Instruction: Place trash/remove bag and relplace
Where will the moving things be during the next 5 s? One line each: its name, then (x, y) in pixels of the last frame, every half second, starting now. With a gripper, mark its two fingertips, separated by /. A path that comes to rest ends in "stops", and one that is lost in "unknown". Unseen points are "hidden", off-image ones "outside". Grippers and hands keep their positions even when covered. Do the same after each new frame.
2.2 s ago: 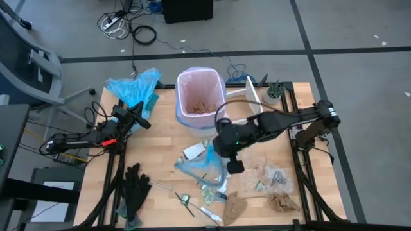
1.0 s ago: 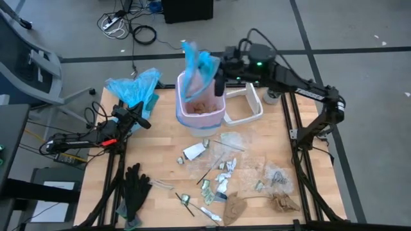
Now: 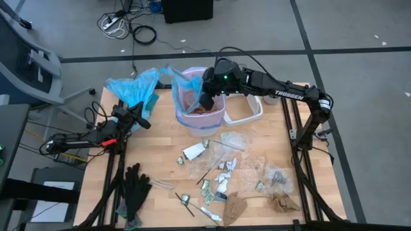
small blue plastic bag: (186, 88) (187, 91) (188, 93) (190, 97) (193, 101) stops
clear plastic wrap: (204, 163) (204, 163) (204, 163) (204, 163) (204, 163) (204, 163) (204, 163) (204, 163) (213, 159) (222, 149) (230, 112)
translucent plastic sheet: (228, 146) (228, 146) (228, 146) (228, 146) (228, 146) (228, 146) (228, 145) (228, 145) (232, 144) (237, 143) (239, 142)
thin black stick: (210, 169) (210, 169) (210, 169) (210, 169) (210, 169) (210, 169) (210, 169) (210, 169) (216, 169) (221, 169) (221, 169)
crumpled white paper: (231, 166) (231, 166) (231, 166) (231, 166) (231, 166) (231, 166) (231, 166) (231, 166) (237, 167) (241, 168) (241, 168)
robot's right gripper: (197, 87)/(197, 87) (201, 87)/(202, 86) (207, 86)/(210, 81) (236, 103)/(239, 98) (246, 129)/(247, 123) (231, 149)/(230, 144) (213, 163)/(210, 155) (209, 169)/(205, 159) (220, 166)/(219, 165) (228, 157)/(228, 157) (226, 119)/(226, 119)

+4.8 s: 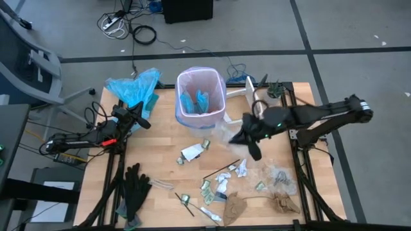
clear plastic wrap: (227, 137) (234, 73) (232, 46) (207, 71) (199, 91) (200, 101) stops
translucent plastic sheet: (238, 142) (240, 141) (240, 141) (240, 141) (240, 141) (240, 141) (240, 141) (240, 141) (238, 142) (232, 143) (228, 151)
small green wrapper: (206, 144) (206, 144) (206, 144) (206, 144) (206, 144) (206, 144) (206, 144) (206, 144) (206, 144) (206, 145) (208, 154)
robot's right gripper: (229, 141)/(229, 141) (228, 81)/(228, 81) (226, 46)/(226, 46) (198, 73)/(198, 73) (199, 95)/(200, 93) (212, 85)/(215, 80) (241, 111)/(245, 106) (249, 130)/(254, 124) (239, 139)/(244, 130) (237, 151)/(242, 143) (237, 151)/(238, 151)

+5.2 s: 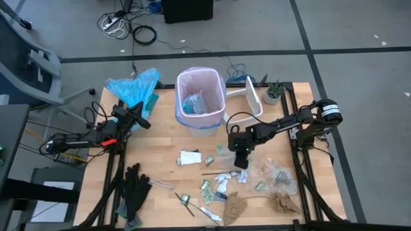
translucent plastic sheet: (228, 155) (223, 153) (197, 105) (195, 88) (195, 91) (196, 93) stops
small green wrapper: (209, 160) (212, 167) stops
robot's left gripper: (143, 102)/(143, 102) (143, 102)/(143, 102) (143, 102)/(143, 102) (143, 102)/(143, 102) (143, 102)/(143, 102) (142, 102)/(143, 102) (151, 108)/(151, 108) (139, 100)/(139, 101) (155, 108)/(155, 110) (169, 125)/(169, 126) (180, 137)/(180, 138)
robot's right gripper: (239, 158)/(239, 158) (226, 148)/(226, 148) (206, 102)/(206, 101) (200, 83)/(200, 83) (202, 90)/(203, 86) (205, 79)/(208, 74) (229, 81)/(233, 77) (244, 110)/(249, 106) (250, 133)/(255, 129) (247, 160)/(251, 155) (249, 160)/(251, 156)

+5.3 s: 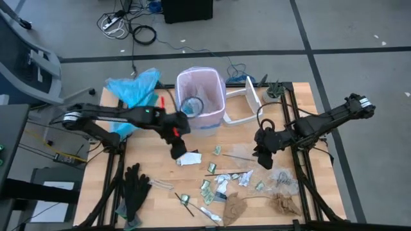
small blue plastic bag: (193, 106) (199, 106) (202, 105) stops
flat white wrapper: (191, 157) (191, 157) (191, 157) (194, 160) (205, 170) (208, 172) (207, 172) stops
robot's left gripper: (185, 147)/(186, 151) (188, 150)/(192, 157) (187, 153)/(190, 160) (184, 152)/(187, 158) (196, 169)/(196, 170) (201, 166)/(201, 166) (196, 169)/(196, 169) (193, 175)/(193, 175) (182, 182)/(182, 182) (173, 184)/(173, 184) (173, 186)/(173, 186)
robot's right gripper: (253, 155)/(254, 151) (259, 147)/(260, 143) (259, 142)/(259, 138) (259, 142)/(259, 138) (258, 142)/(258, 138) (257, 141)/(258, 137) (253, 149)/(254, 146) (247, 165)/(247, 162) (229, 172)/(229, 168) (212, 176)/(211, 172) (210, 179)/(208, 174)

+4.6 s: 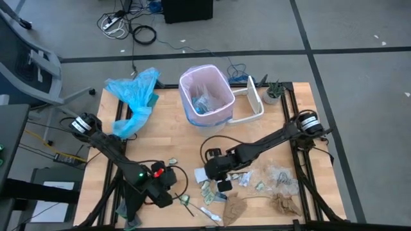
flat white wrapper: (205, 173) (205, 174) (201, 173) (205, 164) (208, 126) (209, 93) (213, 97) stops
robot's left gripper: (173, 185)/(173, 185) (173, 186)/(173, 186) (173, 187)/(173, 187) (176, 184)/(176, 184) (185, 171)/(185, 171) (190, 168)/(190, 168) (191, 166)/(192, 168) (174, 162)/(178, 167) (170, 156)/(175, 160) (173, 162)/(175, 165) (185, 163)/(185, 164)
robot's right gripper: (211, 178)/(210, 173) (210, 180)/(208, 174) (209, 171)/(209, 170) (213, 165)/(213, 165) (214, 129)/(214, 129) (217, 84)/(218, 84) (222, 88)/(224, 84) (244, 98)/(246, 94) (265, 104)/(266, 100) (270, 104)/(271, 100) (274, 120)/(275, 117)

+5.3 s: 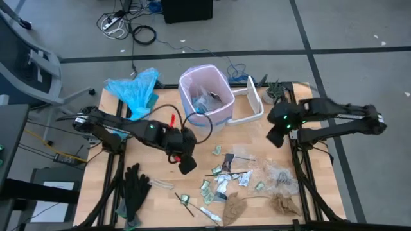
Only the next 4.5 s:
crumpled clear plastic bag: (281, 180) (281, 180) (281, 180) (281, 180) (281, 180) (281, 180) (281, 180) (280, 180) (269, 176) (250, 157)
robot's left gripper: (191, 153)/(191, 154) (201, 101)/(202, 102) (201, 90)/(204, 95) (202, 119)/(202, 125) (181, 142)/(182, 147) (168, 156)/(169, 160) (180, 164)/(181, 169) (181, 161)/(182, 165) stops
robot's right gripper: (266, 138)/(268, 135) (250, 155)/(251, 153) (252, 162)/(253, 160) (251, 163)/(251, 161) (237, 169)/(238, 167) (263, 172)/(263, 172) (291, 182)/(293, 180) (284, 186)/(291, 181) (276, 176)/(277, 174) (258, 158)/(258, 158)

